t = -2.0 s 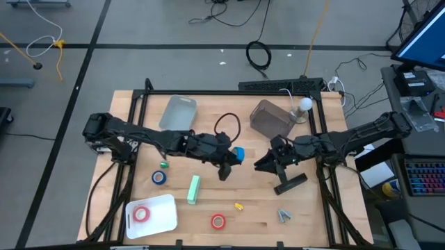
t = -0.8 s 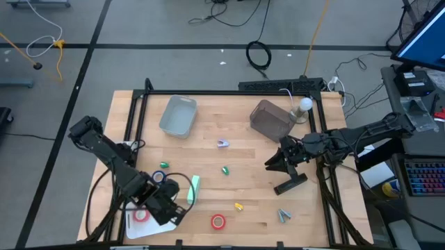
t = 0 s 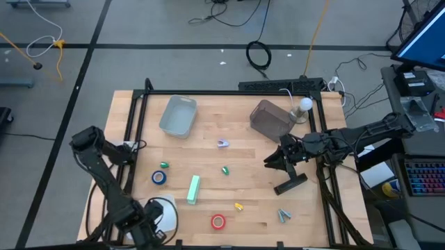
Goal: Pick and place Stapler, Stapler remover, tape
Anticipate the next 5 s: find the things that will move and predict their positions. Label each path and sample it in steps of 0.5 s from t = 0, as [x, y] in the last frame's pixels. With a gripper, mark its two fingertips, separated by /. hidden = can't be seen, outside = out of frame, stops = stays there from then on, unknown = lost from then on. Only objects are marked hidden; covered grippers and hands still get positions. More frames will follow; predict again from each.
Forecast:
robot's left gripper: [147, 231]/[148, 232] [147, 232]/[148, 233] [142, 233]/[143, 234] [142, 230]/[145, 234] [150, 226]/[154, 230] [198, 204]/[200, 208] [212, 205]/[215, 209] [219, 214]/[222, 218] [216, 215]/[219, 219] stops

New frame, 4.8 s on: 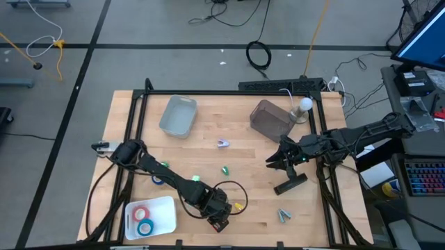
robot's left gripper: [213, 215]/[216, 219] [214, 216]/[217, 220] [214, 219]/[217, 222] [216, 219]/[217, 220] [176, 207]/[178, 208] [151, 211]/[152, 212] [153, 214]/[154, 215] [159, 217]/[161, 218] [162, 216]/[164, 218] stops

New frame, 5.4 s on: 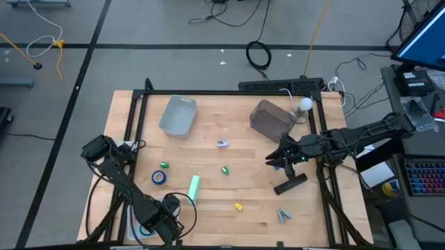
dark blue tape roll: [159, 178] [159, 178] [159, 178] [159, 178] [159, 178] hidden hidden hidden hidden hidden [164, 194]
robot's left gripper: [165, 218]/[167, 220] [164, 216]/[168, 220] [163, 216]/[168, 221] [156, 193]/[162, 197] [145, 173]/[151, 177] [144, 171]/[150, 173] [147, 173]/[152, 175] [151, 173]/[156, 176] [153, 174]/[155, 175] [161, 170]/[162, 171] [164, 187]/[165, 188]

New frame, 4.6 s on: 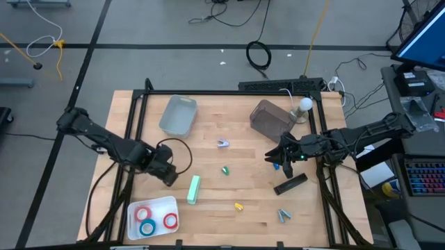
dark blue tape roll: hidden [164, 194] [158, 210] hidden hidden hidden hidden hidden [157, 212] stops
robot's left gripper: [164, 171]/[165, 172] [160, 192]/[161, 193] [146, 211]/[148, 212] [146, 209]/[148, 209] [149, 206]/[151, 206] [147, 207]/[150, 208] [147, 206]/[151, 208] [146, 204]/[153, 208] [162, 187]/[166, 190] [187, 176]/[190, 177] [203, 178]/[206, 179]

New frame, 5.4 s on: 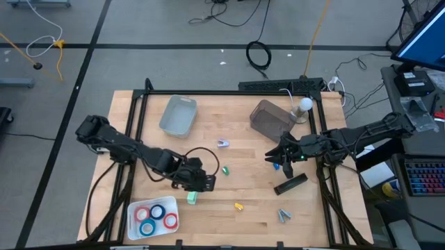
mint green stapler: [193, 190] [193, 190] [193, 190] [193, 190] [194, 190] [195, 190] [195, 190] [195, 190] [195, 190] [197, 189] [203, 183]
robot's left gripper: [204, 190]/[208, 190] [191, 186]/[195, 186] [192, 185]/[195, 186] [190, 193]/[194, 194] [187, 194]/[196, 196] [188, 197]/[199, 200] [185, 196]/[196, 198] [185, 195]/[197, 198] [187, 201]/[195, 203] [190, 200]/[196, 201] [198, 192]/[203, 194]

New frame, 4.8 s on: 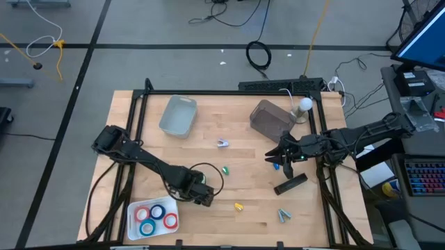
mint green stapler: [198, 188] [210, 175] [212, 176] [214, 176] [216, 177] [218, 173] [220, 170] [219, 169] [219, 167] stops
robot's left gripper: [194, 198]/[199, 200] [207, 186]/[211, 189] [211, 185]/[214, 189] [209, 185]/[212, 189] [208, 184]/[211, 189] [210, 182]/[212, 187] [213, 176]/[216, 181] [213, 174]/[216, 179] [211, 172]/[214, 177] stops
robot's right gripper: [265, 159]/[266, 156] [263, 161]/[263, 157] [251, 170]/[249, 162] [241, 170]/[239, 161] [232, 170]/[228, 161] [226, 172]/[222, 163] [225, 167]/[221, 158] [224, 159]/[221, 151] [225, 158]/[221, 148] [224, 163]/[220, 154] [223, 163]/[220, 153]

